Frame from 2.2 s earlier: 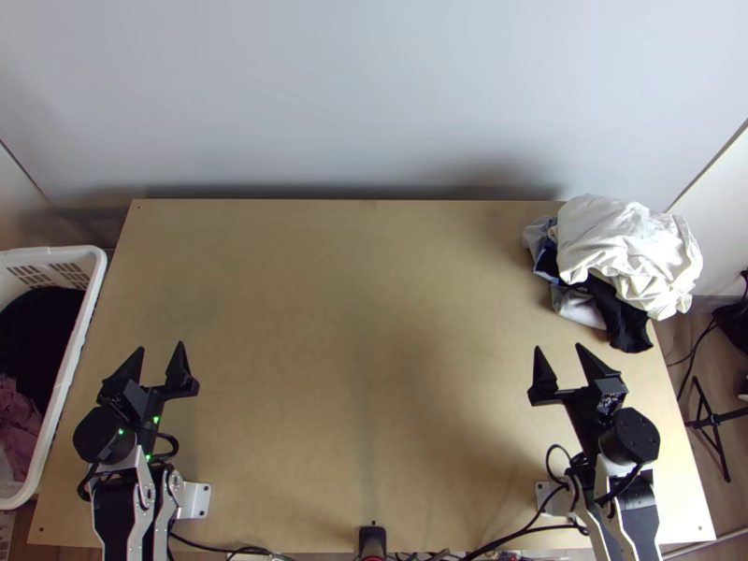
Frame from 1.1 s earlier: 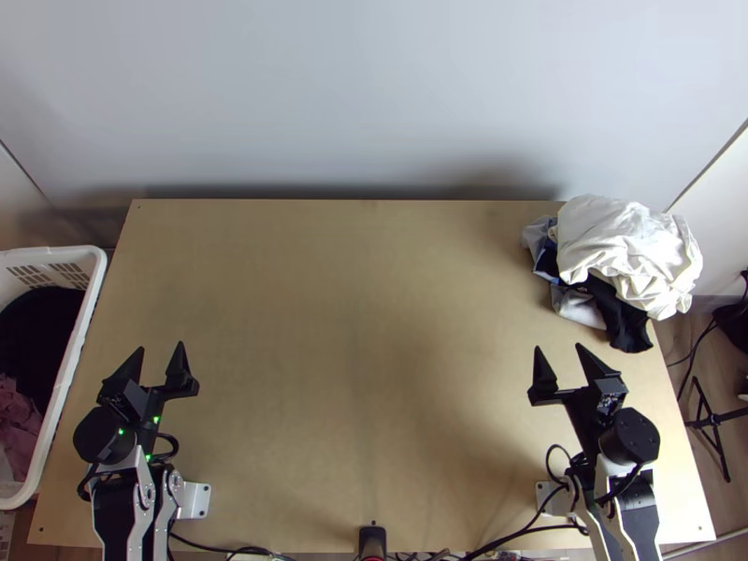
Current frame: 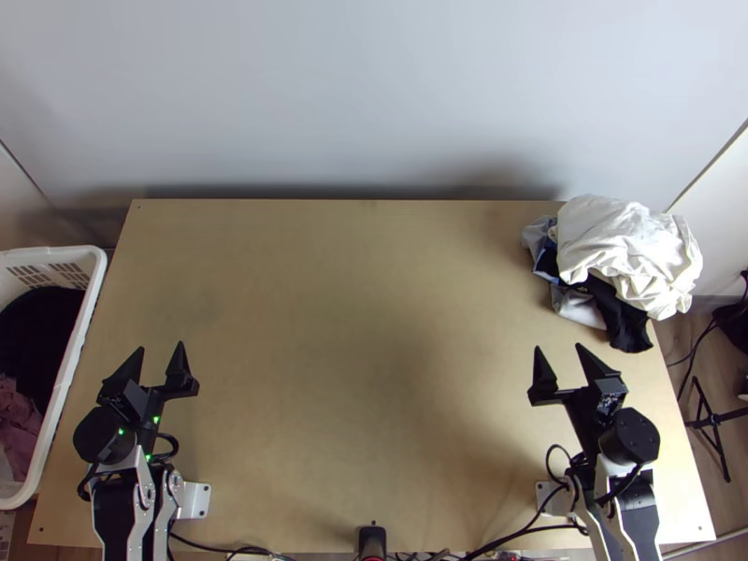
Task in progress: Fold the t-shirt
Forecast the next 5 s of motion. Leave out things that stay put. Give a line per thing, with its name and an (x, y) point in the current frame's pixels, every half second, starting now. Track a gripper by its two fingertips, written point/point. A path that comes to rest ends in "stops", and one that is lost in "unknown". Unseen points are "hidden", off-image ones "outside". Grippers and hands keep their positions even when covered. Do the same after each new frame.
robot's left gripper: (150, 351)/(190, 346) (152, 350)/(192, 346) (155, 349)/(196, 347) (158, 348)/(199, 347) (133, 304)/(177, 300) (111, 229)/(156, 219) (157, 201)/(197, 192) (99, 231)/(136, 214) (35, 283)/(68, 260) (14, 323)/(43, 298) (19, 356)/(46, 331)
robot's right gripper: (532, 348)/(575, 344) (530, 348)/(573, 344) (532, 347)/(575, 344) (537, 338)/(581, 335) (553, 284)/(602, 283) (546, 218)/(596, 216) (521, 201)/(568, 198) (501, 208)/(546, 202) (478, 223)/(523, 213) (478, 232)/(523, 221) (477, 236)/(524, 224)

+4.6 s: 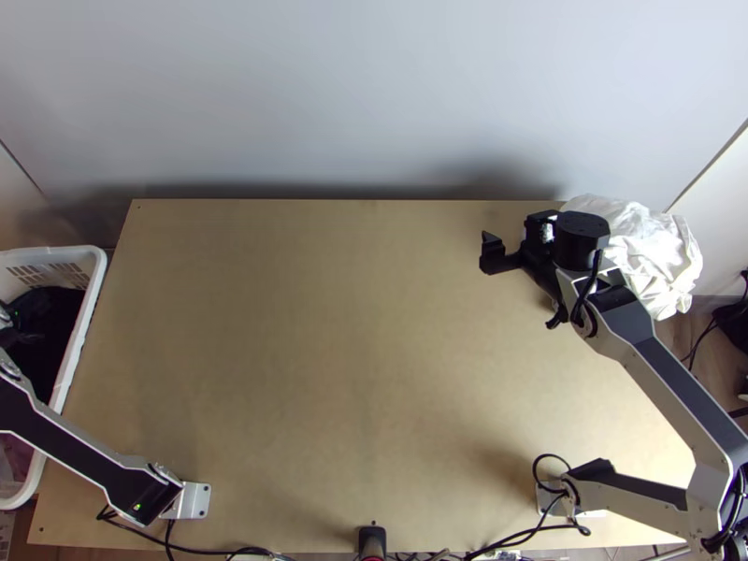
black t-shirt: (32, 335) (32, 335) (32, 335) (32, 333) (32, 330) (30, 306) (39, 271) (116, 256) (193, 241) (253, 249) (288, 294)
robot's left gripper: (13, 330)/(41, 305) (20, 361)/(46, 336) (35, 380)/(56, 359) (44, 369)/(44, 369) outside outside outside (75, 162)/(75, 162) (189, 153)/(189, 153) (311, 201)/(311, 201) (381, 310)/(381, 310)
robot's right gripper: (478, 233)/(524, 222) (478, 235)/(524, 223) (473, 237)/(520, 222) (475, 242)/(521, 227) (475, 244)/(522, 229) (482, 247)/(529, 233) (488, 247)/(536, 234) (500, 255)/(548, 244) (510, 270)/(559, 261) (525, 260)/(575, 253) (537, 242)/(588, 238)

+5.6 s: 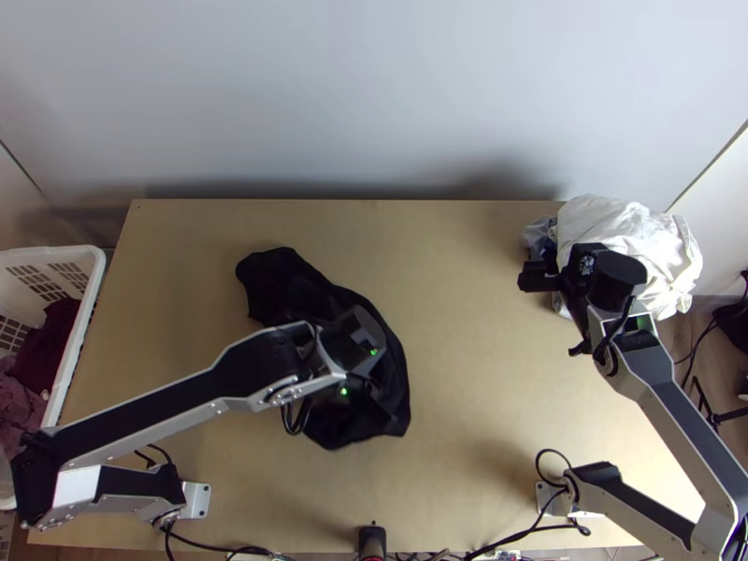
black t-shirt: (330, 348) (345, 370) (351, 379) (352, 380) (352, 380) (352, 380) (352, 380) (352, 380) (352, 379) (353, 374) (359, 368)
robot's left gripper: (378, 394)/(378, 394) (397, 435)/(400, 437) (380, 376)/(417, 401) (286, 308)/(323, 315) (211, 304)/(245, 296) (192, 322)/(223, 308) (190, 333)/(218, 317) (192, 344)/(220, 327) (186, 345)/(212, 326) (185, 346)/(210, 328) (200, 340)/(225, 325)
robot's right gripper: (527, 247)/(576, 244) (524, 260)/(571, 258) (508, 267)/(554, 262) (428, 264)/(468, 250) (347, 272)/(382, 250) (290, 271)/(323, 246) (258, 288)/(289, 260) (255, 305)/(283, 277) (267, 304)/(269, 301) (276, 280)/(276, 280) (323, 223)/(323, 223)

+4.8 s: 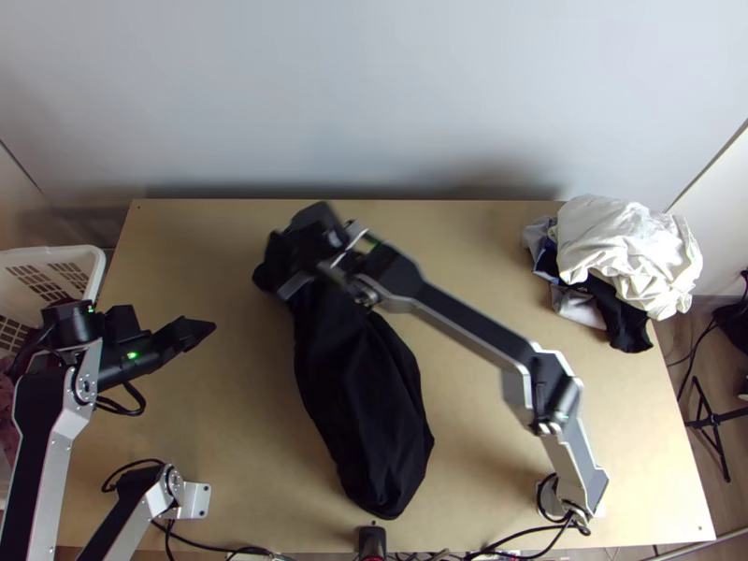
black t-shirt: (353, 372) (368, 362) (408, 334) (424, 322) (426, 321) (427, 319) (425, 316) (413, 308) (401, 299) (392, 292) (392, 292)
robot's left gripper: (191, 344)/(217, 328) (215, 331)/(242, 317) (254, 334)/(284, 327) (316, 385)/(347, 399) (362, 424)/(392, 445) (398, 450)/(423, 470) (391, 421)/(391, 421) (319, 292)/(319, 292) (247, 277)/(276, 276) (257, 311)/(289, 313) (278, 376)/(309, 390)
robot's right gripper: (294, 249)/(294, 249) (383, 205)/(383, 205) (465, 183)/(466, 183) (484, 173)/(484, 173) (494, 171)/(494, 171) (496, 172)/(496, 172) (499, 172)/(499, 172) (501, 175)/(501, 175) (500, 183)/(500, 183) (497, 197)/(497, 197) (496, 195)/(496, 195)

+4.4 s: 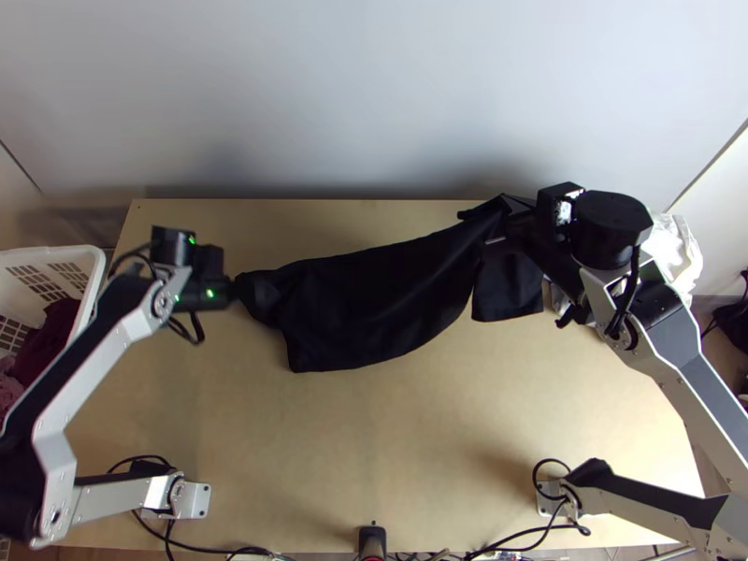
black t-shirt: (392, 292) (392, 292) (392, 291) (392, 290) (396, 285) (391, 278) (380, 273) stops
robot's left gripper: (247, 297)/(279, 296) (278, 372)/(309, 385) (280, 375)/(312, 385) (292, 365)/(324, 369) (312, 353)/(312, 353) (250, 265)/(250, 265) (201, 285)/(212, 257) (243, 295)/(262, 269) (291, 317)/(315, 299) (300, 310)/(324, 296) (311, 301)/(311, 301)

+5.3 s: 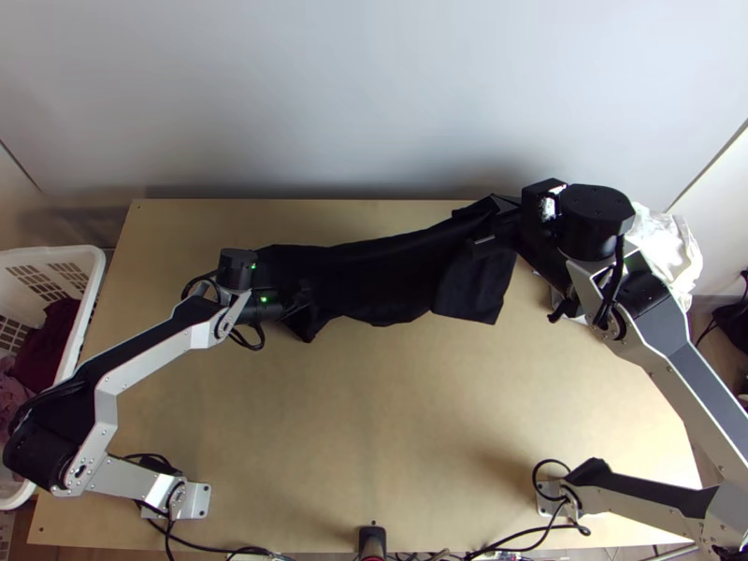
black t-shirt: (386, 273) (384, 274) (352, 274) (338, 285) (338, 296) (338, 302) (337, 301) (335, 300) (330, 293) (330, 276) (330, 278)
robot's left gripper: (312, 303)/(312, 303) (295, 279)/(295, 279) (240, 245)/(240, 245) (228, 244)/(228, 244) (219, 261)/(219, 261) (213, 262)/(213, 262) (215, 257)/(215, 257) (215, 255)/(215, 255) (202, 253)/(202, 253) (206, 264)/(206, 264) (213, 277)/(213, 277)
robot's right gripper: (488, 196)/(488, 196) (491, 196)/(491, 196) (483, 221)/(483, 221) (451, 254)/(473, 246) (425, 314)/(465, 298) (427, 407)/(460, 382) (405, 394)/(436, 370) (383, 377)/(413, 357) (389, 351)/(390, 350) (377, 225)/(377, 225) (368, 243)/(398, 241)

